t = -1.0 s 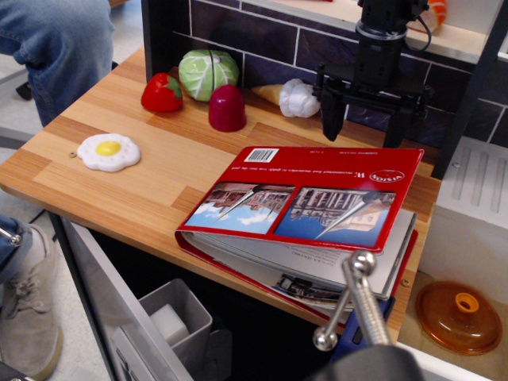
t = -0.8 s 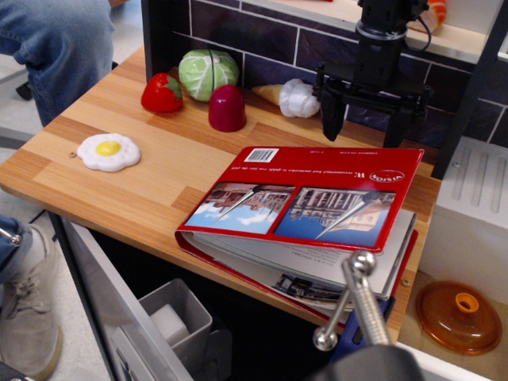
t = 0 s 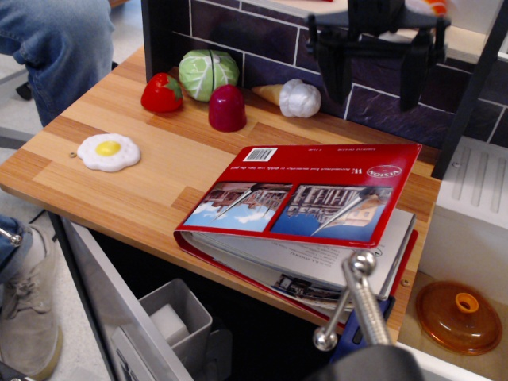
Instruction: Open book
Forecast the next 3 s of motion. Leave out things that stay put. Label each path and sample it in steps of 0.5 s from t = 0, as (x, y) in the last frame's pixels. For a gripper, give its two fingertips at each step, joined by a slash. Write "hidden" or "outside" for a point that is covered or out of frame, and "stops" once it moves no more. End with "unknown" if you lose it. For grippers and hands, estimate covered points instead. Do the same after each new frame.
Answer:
red book: (303, 224) (302, 227) (300, 232) (300, 233) (298, 233) (296, 219) (237, 179)
black robot gripper: (339, 104)/(406, 110) (366, 134)/(431, 153) (398, 218)/(452, 258) (374, 214)/(423, 255) (356, 206)/(401, 250) (319, 134)/(368, 182) (161, 24)/(202, 64)

